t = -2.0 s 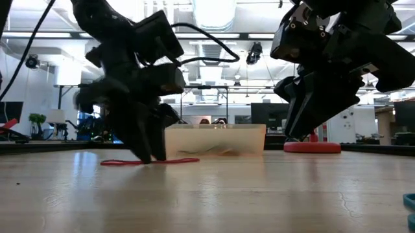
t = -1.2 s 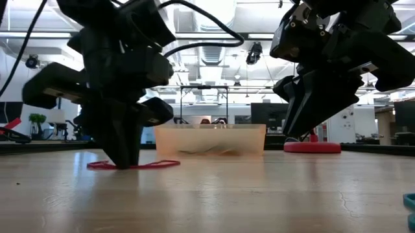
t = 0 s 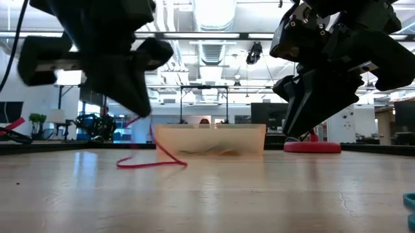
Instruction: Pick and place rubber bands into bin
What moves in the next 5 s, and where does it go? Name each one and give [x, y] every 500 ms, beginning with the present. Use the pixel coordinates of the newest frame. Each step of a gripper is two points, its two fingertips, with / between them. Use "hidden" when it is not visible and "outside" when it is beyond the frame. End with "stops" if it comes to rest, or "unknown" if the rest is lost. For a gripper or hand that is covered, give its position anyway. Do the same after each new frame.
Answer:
red rubber band: [149, 149] [162, 133] [196, 110] [188, 158] [188, 158] [188, 158] [188, 158] [186, 157] stops
robot's left gripper: [147, 114]/[147, 114] [171, 90]/[171, 90] [191, 52]/[191, 52] [197, 64]/[197, 64] [200, 74]/[200, 74] [198, 134]/[198, 134] [197, 143]/[197, 143] [190, 152]/[190, 152] [176, 164]/[176, 164] [164, 168]/[164, 168] [189, 137]/[189, 137]

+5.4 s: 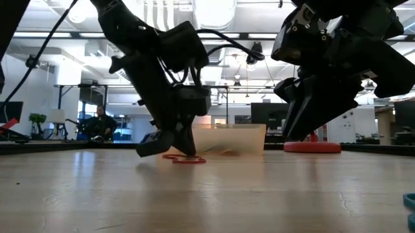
red rubber band: [184, 159] [184, 159] [184, 160] [184, 162] [183, 162] [177, 163] [173, 164] [173, 164] [173, 164] [176, 164] [177, 162]
robot's left gripper: [191, 151]/[191, 151] [181, 159]/[181, 159] [170, 161]/[170, 161] [162, 164]/[162, 164] [168, 163]/[157, 165] [165, 161]/[149, 158] [163, 157]/[147, 150] [151, 170]/[131, 169] [141, 177]/[121, 180] [132, 181]/[128, 182] [157, 149]/[157, 149]

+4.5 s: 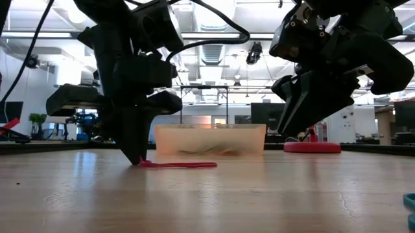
red rubber band: [176, 164] [177, 162] [190, 84] [199, 99] [209, 110] [214, 146] [214, 150] stops
robot's left gripper: [132, 181]/[128, 182] [157, 149]/[157, 149] [194, 61]/[194, 61] [197, 62]/[197, 62] [204, 93]/[204, 93] [208, 87]/[210, 90] [204, 80]/[206, 83] [194, 39]/[194, 38] [172, 18]/[170, 13] [163, 18]/[160, 12] [163, 23]/[160, 18]
robot's right gripper: [286, 135]/[282, 135] [286, 135]/[281, 135] [284, 134]/[280, 134] [283, 134]/[279, 134] [284, 134]/[280, 134] [284, 134]/[280, 134] [290, 135]/[286, 136] [388, 118]/[373, 123] outside outside outside

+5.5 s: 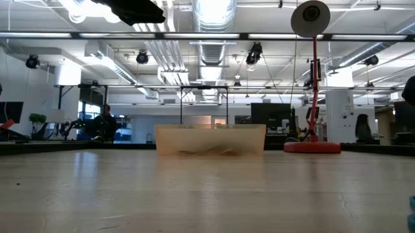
teal rubber band: [414, 212] [414, 212] [395, 199] [383, 191] [380, 190] [380, 190] [378, 190] [348, 180] [245, 135] [225, 98] [225, 117]
robot's left gripper: [163, 21]/[161, 16] [164, 21]/[161, 15] [164, 21]/[161, 15] [165, 19]/[163, 13] [165, 19]/[163, 13] [167, 25]/[165, 19] [172, 37]/[170, 32] [171, 37]/[169, 32] [172, 33]/[170, 29] stops
robot's right gripper: outside outside outside [337, 145]/[337, 145] [364, 146]/[364, 146] [375, 174]/[343, 164] [362, 199]/[332, 190] [338, 204]/[338, 204] [256, 113]/[255, 113] [222, 81]/[222, 81] [221, 101]/[221, 101]

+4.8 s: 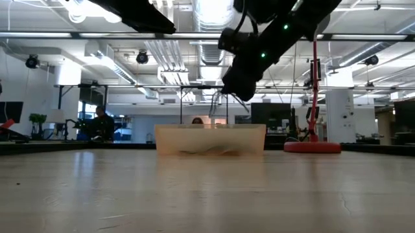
teal rubber band: [227, 104] [221, 136] [219, 150] stops
robot's left gripper: [174, 32]/[172, 28] [174, 32]/[172, 29] [175, 29]/[173, 26] [171, 29]/[171, 24] [149, 42]/[149, 38] [128, 49]/[126, 44] [118, 54]/[112, 49] [114, 53]/[108, 48] [112, 47]/[106, 43] [110, 44]/[103, 40] [110, 54]/[103, 49]
robot's right gripper: [223, 92]/[223, 92] [217, 107]/[219, 105] [215, 94]/[217, 90] [247, 46]/[248, 50] [291, 36]/[288, 42] [304, 46]/[300, 52] [312, 45]/[305, 52] [321, 33]/[312, 39] [328, 28]/[319, 33] [340, 29]/[330, 34] [340, 35]/[331, 39]

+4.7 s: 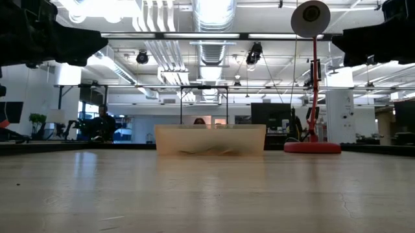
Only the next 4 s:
robot's left gripper: [111, 49]/[104, 44] [110, 64]/[102, 61] [110, 74]/[101, 72] [110, 79]/[102, 77] stops
robot's right gripper: [340, 34]/[331, 38] [340, 45]/[330, 49] [339, 51]/[330, 55] stops

